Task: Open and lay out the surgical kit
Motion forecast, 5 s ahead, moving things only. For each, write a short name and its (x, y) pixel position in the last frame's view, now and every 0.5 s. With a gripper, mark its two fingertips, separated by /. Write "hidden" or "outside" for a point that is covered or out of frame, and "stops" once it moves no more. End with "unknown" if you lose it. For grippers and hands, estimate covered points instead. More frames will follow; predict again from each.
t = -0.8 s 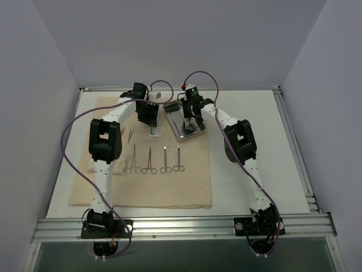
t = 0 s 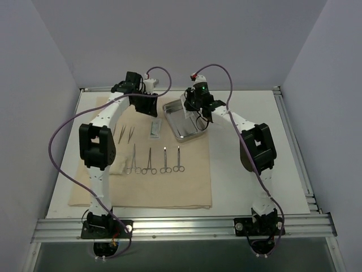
white and green suture packet: (186, 105) (165, 106) (159, 103) (155, 104) (154, 105) (145, 114) (140, 128) (142, 129) stops
robot's left gripper: (151, 114)/(157, 115) (147, 102)/(153, 105) (147, 99)/(153, 101) (147, 97)/(153, 99) (149, 96)/(150, 96) (142, 102)/(142, 102) (137, 126)/(137, 126) (140, 121)/(140, 121) (140, 123)/(140, 123) (136, 120)/(141, 122) (128, 108)/(137, 111)
robot's right gripper: (184, 104)/(185, 104) (164, 103)/(165, 103) (157, 100)/(158, 100) (152, 102)/(153, 102) (150, 104)/(151, 103) (149, 108)/(155, 106) (156, 111)/(162, 110) (158, 112)/(165, 110) (160, 112)/(167, 110) (163, 112)/(173, 111) (195, 106)/(211, 105)

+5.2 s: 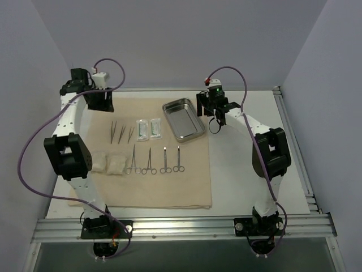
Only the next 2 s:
robot's left gripper: (104, 109)/(114, 110) (79, 128)/(90, 127) (78, 127)/(89, 126) (77, 127)/(88, 126) (73, 127)/(84, 126)
robot's right gripper: (200, 111)/(214, 109) (196, 121)/(202, 120) (198, 120)/(199, 120) (198, 120)/(200, 119) (192, 117)/(209, 113)

